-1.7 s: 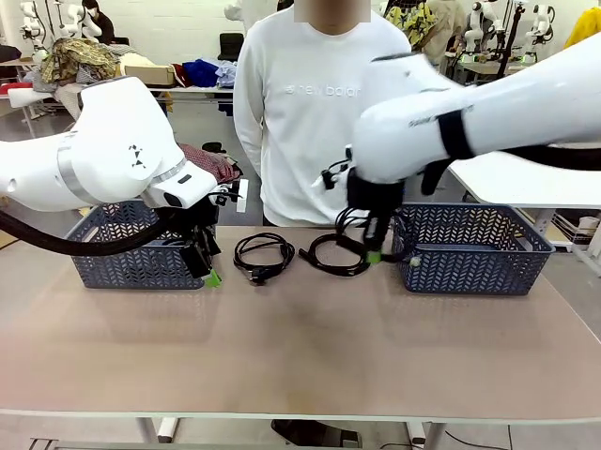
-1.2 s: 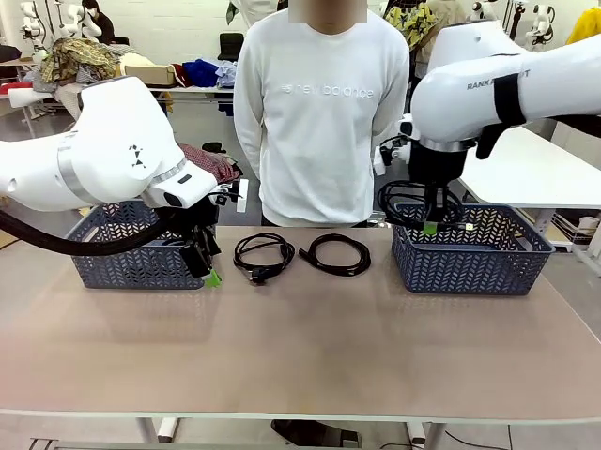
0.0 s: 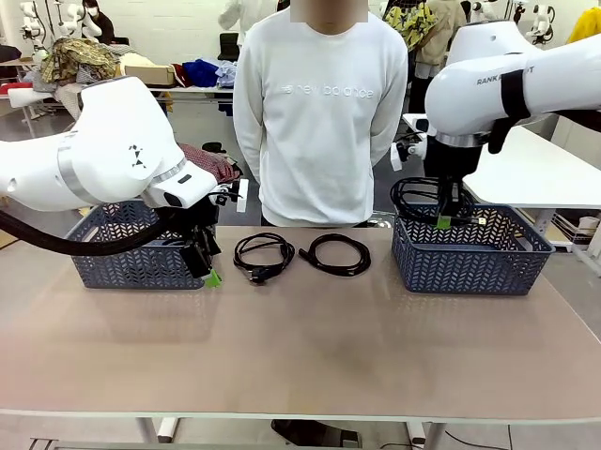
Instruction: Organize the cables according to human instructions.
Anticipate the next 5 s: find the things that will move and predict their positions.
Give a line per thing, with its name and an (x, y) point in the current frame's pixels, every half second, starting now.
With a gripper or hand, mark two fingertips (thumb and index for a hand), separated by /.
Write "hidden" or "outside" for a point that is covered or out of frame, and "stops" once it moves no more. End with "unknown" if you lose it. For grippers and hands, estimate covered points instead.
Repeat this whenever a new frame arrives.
coiled black cable with metal connector: (434, 203) (446, 211) (455, 216) (451, 216) (449, 231) (449, 255) stops
robot's right gripper: (443, 224)/(443, 227) (475, 228)/(476, 231) (469, 237)/(471, 240) (463, 233)/(465, 236) (462, 230)/(467, 242) (463, 221)/(471, 240) (464, 216)/(473, 236) (464, 216)/(472, 236) (461, 208)/(460, 227) (450, 218)/(439, 238) (434, 235)/(419, 259)

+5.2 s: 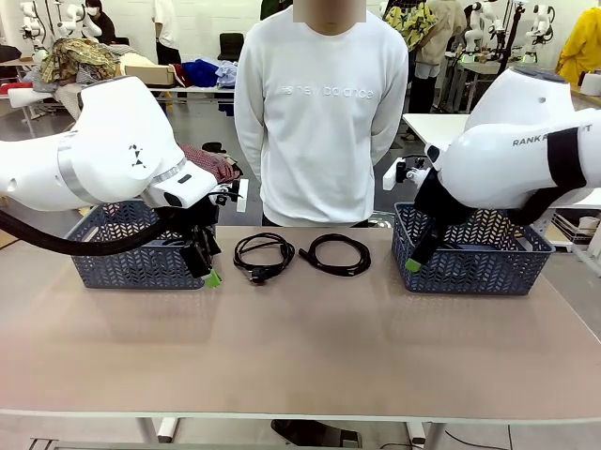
hand on the left: outside outside outside outside (252, 227)/(250, 236) (251, 231)/(248, 240) (258, 231)/(255, 240) (262, 231)/(259, 240) stops
robot's right gripper: (426, 242)/(411, 268) (422, 245)/(407, 271) (421, 245)/(407, 271) (421, 245)/(407, 271) (421, 245)/(407, 271) (421, 245)/(407, 271) (415, 243)/(402, 269) (383, 233)/(374, 255) (363, 230)/(354, 250) (360, 230)/(349, 250) (359, 231)/(349, 250)

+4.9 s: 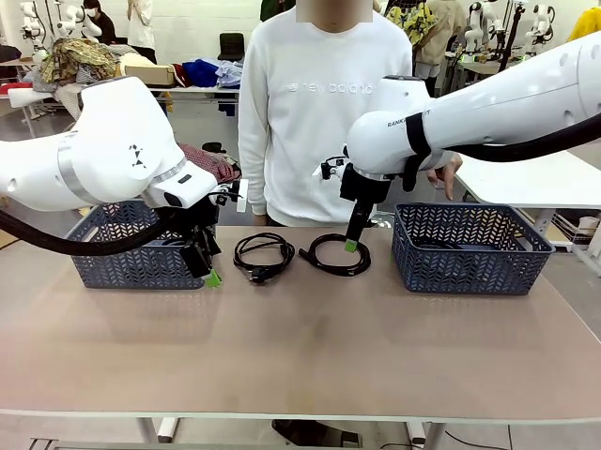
coiled black cable: (337, 255) (337, 255) (337, 255) (337, 255) (337, 255) (337, 255) (337, 255) (337, 255) (335, 253) (337, 244) (347, 229)
hand on the right: (435, 185)/(451, 200) (435, 185)/(451, 200) (436, 185)/(452, 201) outside outside outside outside outside outside outside (379, 222)/(387, 231)
robot's right gripper: (360, 230)/(349, 250) (347, 241)/(337, 261) (338, 248)/(329, 267) (330, 252)/(318, 270) (331, 254)/(318, 272) (332, 255)/(318, 273) (331, 260)/(319, 275) (327, 265)/(321, 272) (325, 267)/(323, 269) (330, 262)/(327, 264) (331, 240)/(328, 242)

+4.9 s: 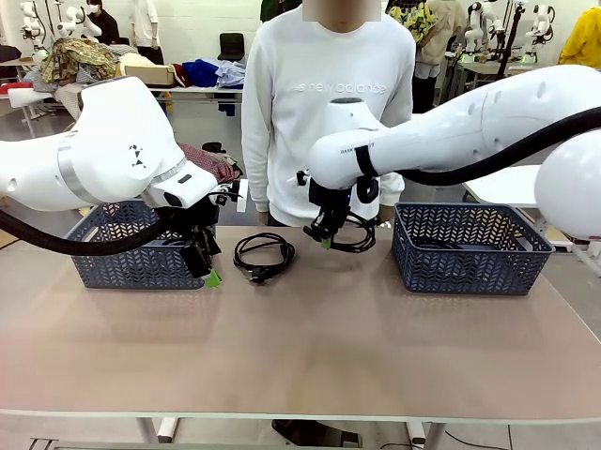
coiled black cable: (343, 233) (366, 217) (392, 210) (420, 213) (448, 217) (453, 226) (447, 244) stops
robot's right gripper: (330, 245)/(327, 246) (348, 230)/(347, 232) (407, 223)/(407, 225) (454, 228)/(455, 231) (463, 233)/(464, 236) (459, 237)/(460, 241) (459, 225)/(462, 239) (458, 215)/(463, 232) (458, 215)/(462, 233) (458, 215)/(461, 233) (437, 206)/(431, 224)

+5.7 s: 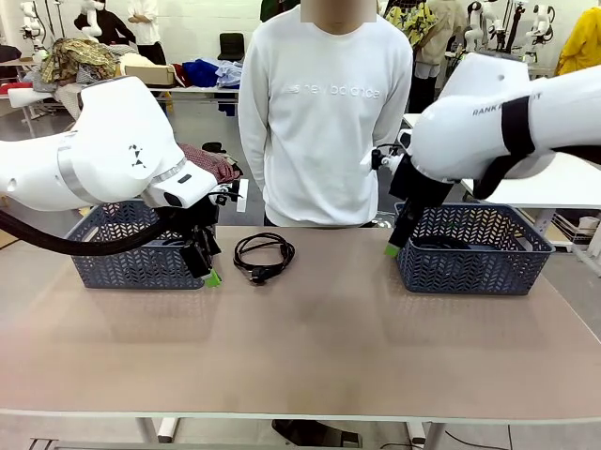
hand on the left: outside outside outside outside outside (252, 231)/(249, 240) (253, 232)/(249, 241) (260, 233)/(257, 242) stops
hand on the right: outside outside outside (380, 199)/(389, 211) outside outside outside outside (463, 189)/(480, 202) stops
robot's right gripper: (402, 231)/(389, 254) (395, 246)/(380, 270) (395, 246)/(381, 270) (395, 246)/(381, 270) (395, 246)/(381, 270) (395, 246)/(381, 270) (395, 246)/(381, 270) (390, 225)/(383, 253) (348, 204)/(361, 233) (319, 217)/(340, 241) (315, 217)/(337, 240)

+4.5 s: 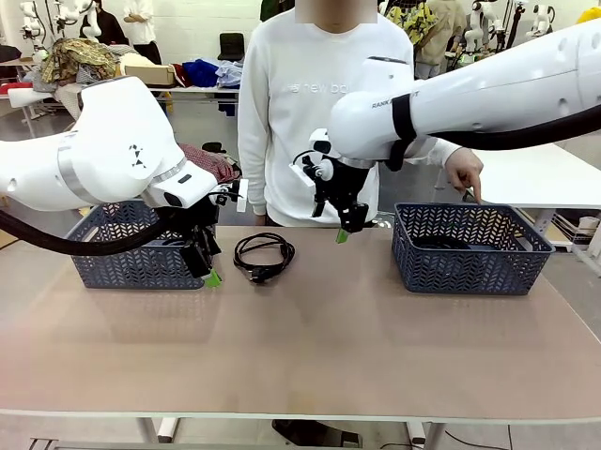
hand on the right: (463, 191)/(479, 203) (461, 192)/(478, 205) (460, 192)/(477, 205) (460, 193)/(477, 206) (457, 194)/(473, 209) (454, 195)/(469, 210) (454, 196)/(469, 212) (454, 196)/(470, 213) outside outside outside
robot's right gripper: (319, 217)/(340, 241) (315, 217)/(337, 240) (315, 217)/(337, 241) (300, 231)/(321, 253) (288, 236)/(313, 255) (280, 243)/(305, 260) (279, 250)/(304, 265) (278, 254)/(303, 269) (278, 258)/(303, 272) (278, 261)/(303, 274) (282, 266)/(301, 276)

